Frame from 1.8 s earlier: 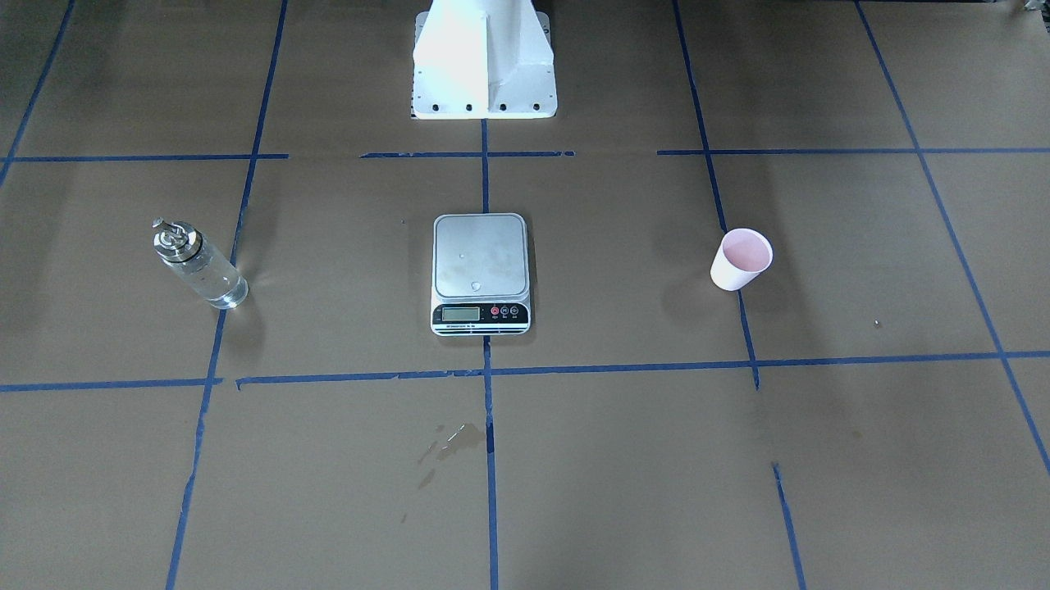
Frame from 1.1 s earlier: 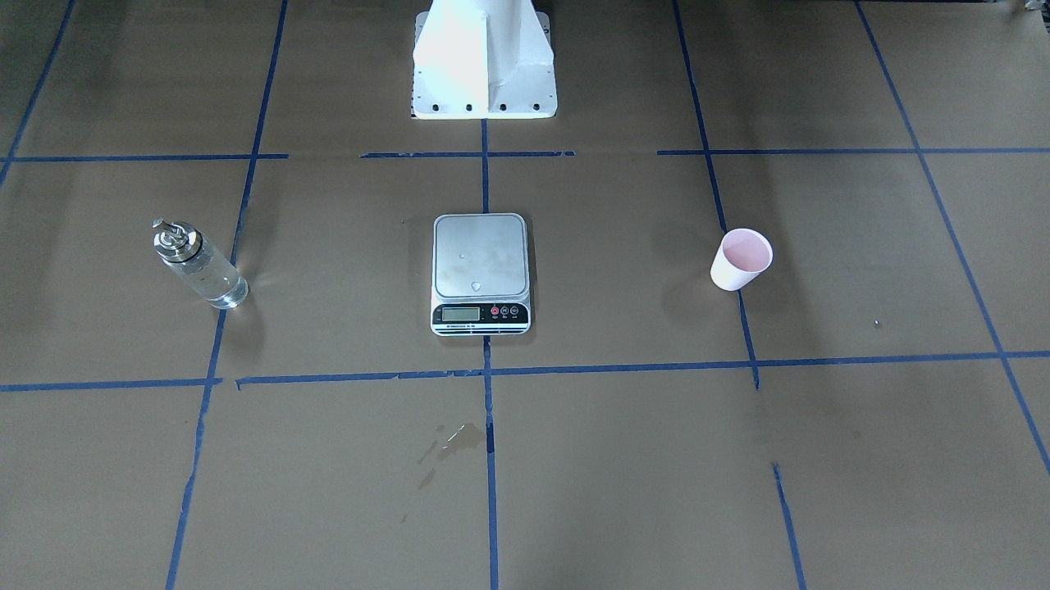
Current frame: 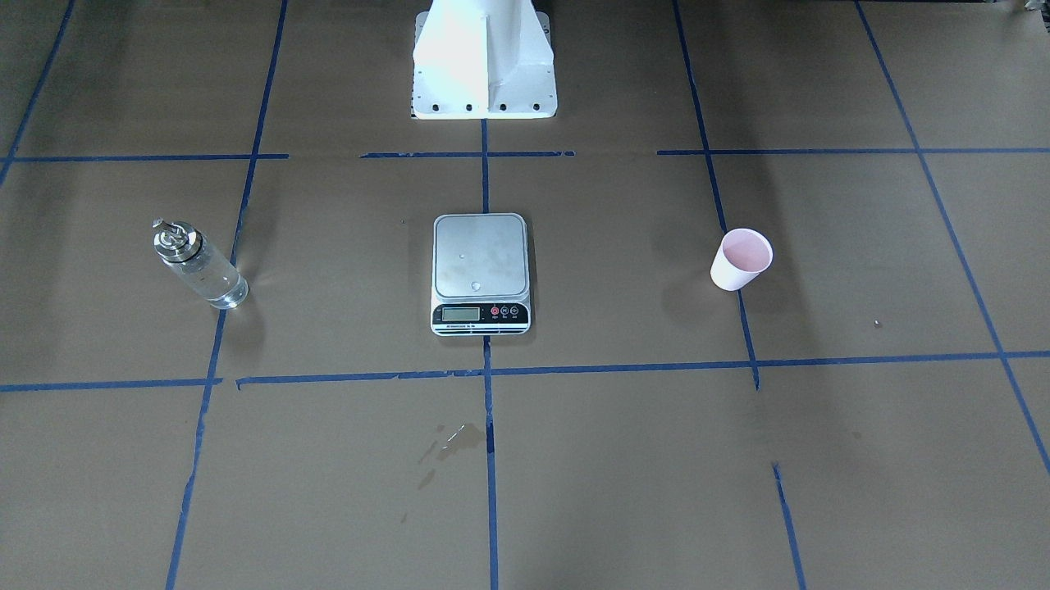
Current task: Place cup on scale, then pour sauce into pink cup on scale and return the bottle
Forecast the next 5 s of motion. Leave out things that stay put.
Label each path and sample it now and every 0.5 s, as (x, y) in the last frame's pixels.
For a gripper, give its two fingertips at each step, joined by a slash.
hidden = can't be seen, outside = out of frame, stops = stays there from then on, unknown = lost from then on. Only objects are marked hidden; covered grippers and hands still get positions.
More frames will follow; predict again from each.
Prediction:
pink cup: (740, 259) (740, 259) (740, 259) (740, 259) (740, 259) (739, 258) (737, 258) (700, 261) (639, 267) (570, 267) (501, 255)
robot's left gripper: outside outside/(1028, 199) (936, 247)/(874, 220) (838, 249)/(782, 234) (800, 263)/(762, 256) (784, 262)/(752, 256) (770, 261)/(755, 258) (753, 263)/(751, 263) (691, 280)/(689, 279) (586, 267)/(584, 266) (526, 254)/(524, 254)

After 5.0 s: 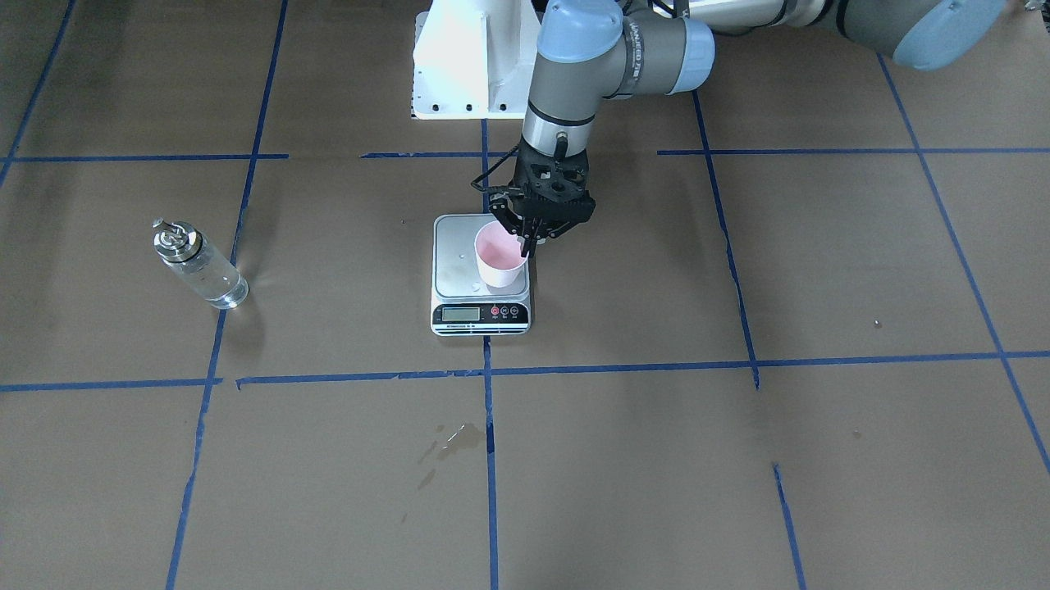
pink cup: (500, 254) (492, 248) (484, 243) stops
robot's left gripper: (525, 253)/(523, 253) (511, 242)/(509, 242) (513, 240)/(499, 238) (547, 232)/(489, 221) (633, 243)/(566, 229) (801, 282)/(731, 278) (988, 280)/(918, 283) outside outside stops
robot's right gripper: outside outside outside outside outside outside outside outside outside (142, 182)/(76, 189) (229, 195)/(169, 198)

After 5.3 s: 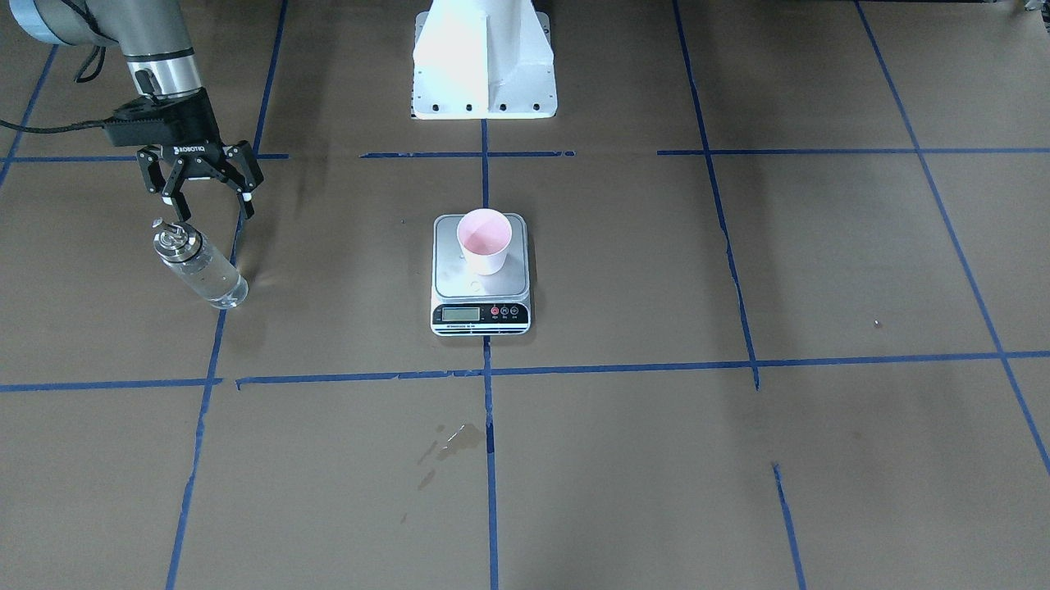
clear glass bottle with metal spout: (200, 265) (200, 265) (200, 265) (201, 266) (203, 268) (205, 267) (207, 261) (212, 254) (219, 247) (240, 241) (286, 236)
robot's right gripper: (249, 216)/(190, 219) (255, 249)/(196, 251) (241, 260)/(180, 261) (247, 271)/(185, 271) (244, 278)/(181, 278) (225, 285)/(180, 285) (227, 279)/(181, 279) (245, 262)/(192, 265) (250, 257)/(195, 260) (266, 262)/(212, 264) (326, 263)/(278, 260)

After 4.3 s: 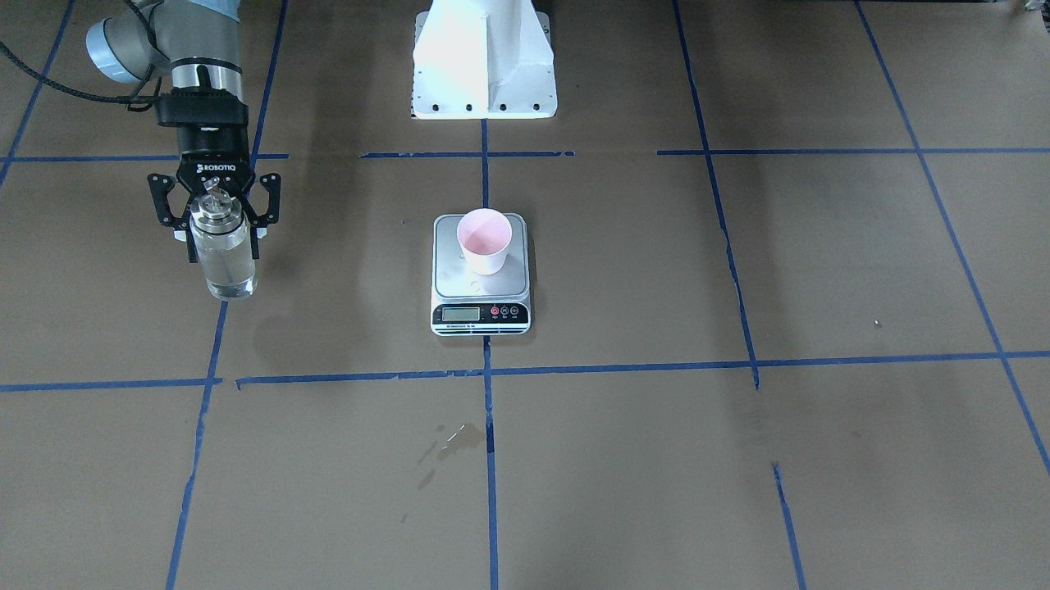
clear glass bottle with metal spout: (223, 243) (270, 238) (316, 233) (342, 234) (348, 238) (351, 247) (353, 254) (356, 250) stops
robot's right gripper: (255, 259)/(200, 262) (305, 268)/(254, 268) (355, 249)/(314, 240) (371, 249)/(339, 237) (372, 253)/(346, 238) (373, 268)/(354, 251) (373, 271)/(361, 252) (378, 265)/(375, 244) stops

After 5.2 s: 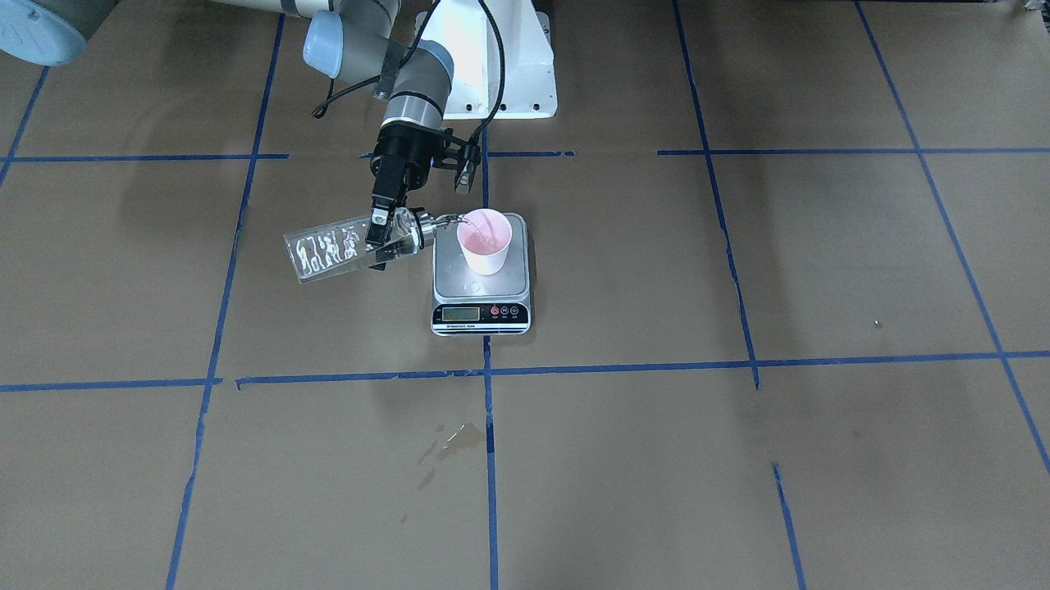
clear glass bottle with metal spout: (361, 244) (357, 245) (354, 246) (351, 243) (350, 238) (294, 242) (245, 244) (222, 246) (211, 250) stops
robot's right gripper: (377, 264)/(376, 243) (379, 264)/(372, 242) (383, 261)/(355, 244) (384, 258)/(343, 250) (381, 252)/(334, 252) (321, 256)/(273, 261) (276, 261)/(229, 264) (235, 259)/(189, 262) (227, 266)/(182, 267) (234, 264)/(190, 265) (236, 262)/(192, 264)

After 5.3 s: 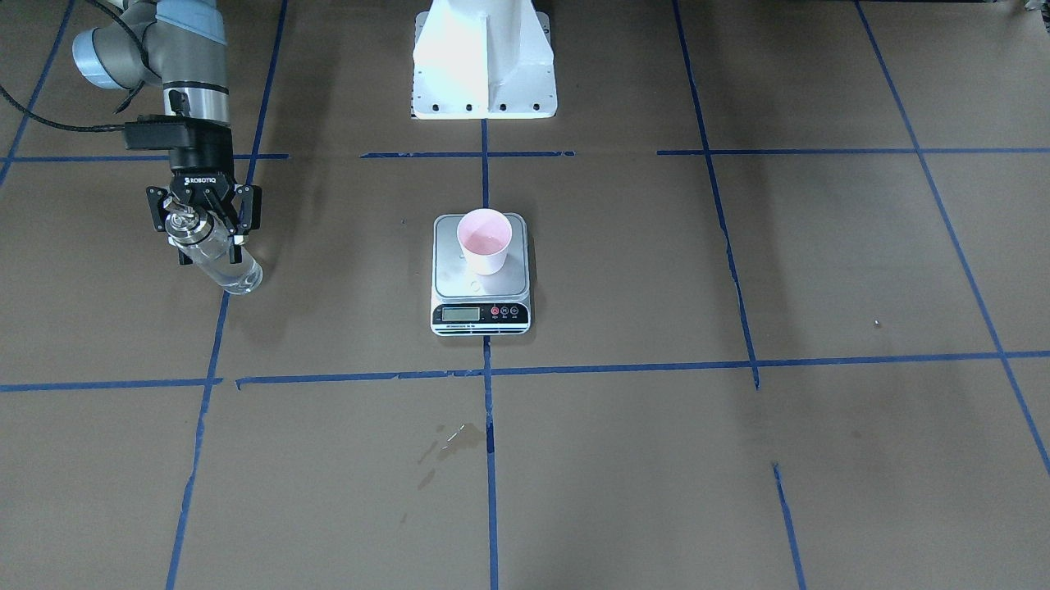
robot's right gripper: (235, 263)/(191, 264) (234, 263)/(190, 264) (237, 261)/(193, 262) (238, 260)/(194, 260) (238, 260)/(194, 260) (242, 259)/(190, 259) (252, 252)/(190, 252) (266, 241)/(205, 242) (274, 231)/(213, 233) (243, 212)/(181, 215) (198, 212)/(133, 217)

